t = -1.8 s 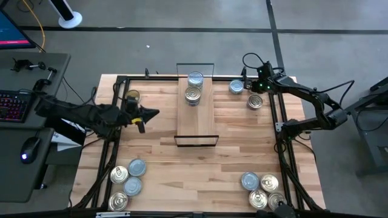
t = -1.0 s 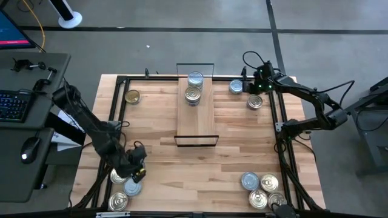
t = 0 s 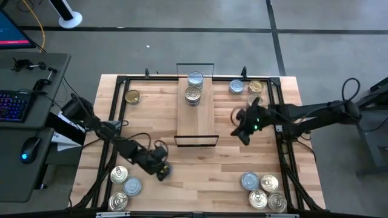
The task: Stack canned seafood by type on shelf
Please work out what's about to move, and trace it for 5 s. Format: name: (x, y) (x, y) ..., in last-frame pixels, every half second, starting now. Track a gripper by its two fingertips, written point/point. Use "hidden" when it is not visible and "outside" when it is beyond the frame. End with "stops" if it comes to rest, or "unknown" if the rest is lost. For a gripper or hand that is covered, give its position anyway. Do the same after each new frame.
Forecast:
large blue-lidded can: (164, 170) (180, 174) (180, 174) (180, 174) (179, 174) (175, 175) (170, 173) (175, 168) stops
robot's left gripper: (168, 169)/(168, 169) (182, 172)/(182, 172) (167, 173)/(167, 173) (168, 171)/(168, 171) (172, 174)/(172, 174) (168, 178)/(168, 178) (168, 179)/(168, 179) (178, 177)/(178, 177) (160, 177)/(160, 177) (157, 169)/(157, 169) (159, 166)/(159, 166)
robot's right gripper: (231, 134)/(231, 134) (234, 162)/(234, 162) (206, 181)/(206, 181) (191, 175)/(191, 175) (190, 173)/(190, 173) (184, 174)/(184, 174) (185, 172)/(185, 172) (193, 170)/(193, 170) (180, 170)/(181, 165) (182, 173)/(185, 160) (181, 174)/(184, 162)

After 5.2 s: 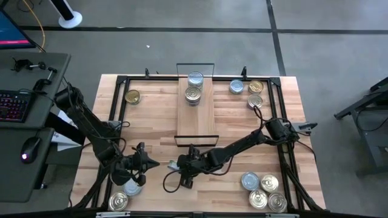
large blue-lidded can: (176, 166) (203, 153) (230, 139) (236, 113) (212, 81) (195, 75) stops
robot's left gripper: (160, 164)/(160, 164) (160, 156)/(160, 156) (160, 141)/(160, 141) (161, 135)/(161, 135) (165, 108)/(165, 108) (168, 106)/(168, 106) (169, 109)/(169, 109) stops
robot's right gripper: (179, 172)/(181, 164) (204, 178)/(205, 173) (246, 163)/(249, 159) (237, 113)/(240, 112) (214, 81)/(215, 82) (195, 75)/(197, 77) (194, 75)/(197, 77) (194, 75)/(197, 78) (194, 76)/(199, 80) stops

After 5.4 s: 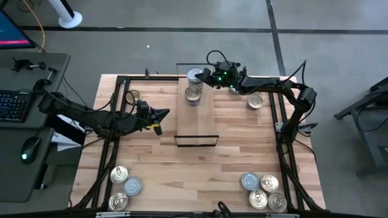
robot's left gripper: (169, 110)/(169, 110) (169, 110)/(169, 110) (167, 108)/(167, 108) (161, 109)/(161, 109) (160, 116)/(160, 116) (160, 123)/(160, 123) (169, 139)/(169, 139) (170, 154)/(170, 154) (161, 167)/(161, 167) (164, 169)/(164, 169) (169, 163)/(169, 163)
robot's right gripper: (195, 76)/(200, 80) (196, 77)/(202, 81) (200, 77)/(206, 80) (211, 81)/(218, 80) (227, 113)/(236, 109) (232, 137)/(240, 131) (240, 156)/(245, 146) (243, 163)/(247, 153) (239, 183)/(242, 174) (267, 186)/(268, 184) (274, 181)/(274, 181)

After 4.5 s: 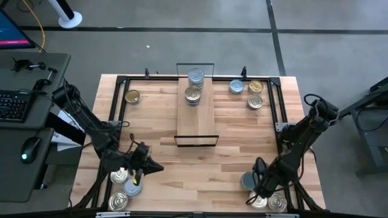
gold-lidded can with blue label: hidden hidden (259, 179) hidden (198, 177) (197, 177) (196, 175) (195, 175) (193, 175) (190, 171) (188, 167)
robot's left gripper: (164, 169)/(164, 169) (169, 163)/(169, 163) (169, 164)/(169, 164) (169, 164)/(169, 164) (170, 169)/(170, 169) (185, 175)/(185, 175) (191, 175)/(191, 175) (190, 173)/(190, 173) (189, 174)/(189, 174) stops
robot's right gripper: (267, 186)/(268, 184) (274, 181)/(274, 181) (270, 180)/(270, 180) (246, 159)/(246, 159) (217, 174)/(217, 174) (202, 180)/(202, 180) (213, 176)/(213, 176) (205, 175)/(205, 175) (201, 176)/(201, 176) (195, 172)/(195, 172) (197, 172)/(197, 172)

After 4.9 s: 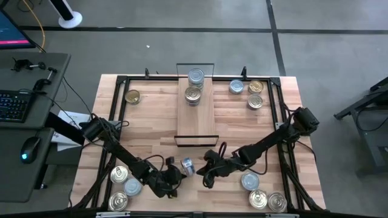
gold-lidded can with blue label: (188, 167) (190, 167) (194, 168) (197, 168) hidden hidden (239, 157) (238, 154) (239, 139) (216, 119) (196, 126)
large blue-lidded can: (250, 180) (250, 180) (250, 180) (250, 180) (251, 181) (253, 181) (263, 180) stops
robot's left gripper: (186, 177)/(186, 177) (194, 179)/(194, 179) (181, 181)/(181, 181) (171, 179)/(171, 179) (171, 179)/(171, 179) (170, 177)/(170, 177) (171, 177)/(171, 177) (172, 176)/(172, 176) (172, 176)/(172, 176) (174, 181)/(174, 181) (174, 184)/(174, 184)
robot's right gripper: (196, 172)/(196, 172) (199, 173)/(199, 173) (198, 172)/(198, 171) (198, 174)/(200, 161) (199, 176)/(202, 165) (222, 182)/(223, 175) (240, 162)/(243, 157) (238, 155)/(241, 150) (239, 150)/(243, 146) (216, 116)/(221, 114) (195, 129)/(198, 128)

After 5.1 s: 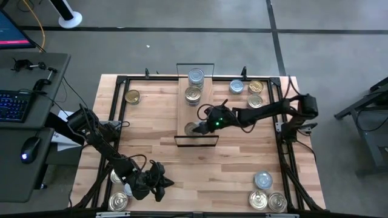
blue-lidded pull-tab can: (236, 87) (236, 87) (236, 87) (236, 87) (236, 87) (236, 87) (236, 87) hidden hidden hidden (210, 176)
robot's left gripper: (174, 183)/(174, 183) (173, 183)/(173, 183) (173, 185)/(173, 185) (172, 185)/(172, 185) (164, 172)/(164, 172) (176, 142)/(176, 142) (181, 110)/(181, 110) (179, 115)/(179, 115) (165, 134)/(165, 134) (174, 160)/(174, 160) (197, 177)/(197, 177)
robot's right gripper: (193, 130)/(196, 129) (193, 131)/(197, 130) (194, 132)/(201, 130) (198, 128)/(205, 122) (229, 113)/(238, 107) (234, 97)/(234, 97) (232, 87)/(232, 87) (229, 98)/(229, 98) (235, 134)/(235, 134) (222, 172)/(222, 172) (209, 183)/(209, 183)

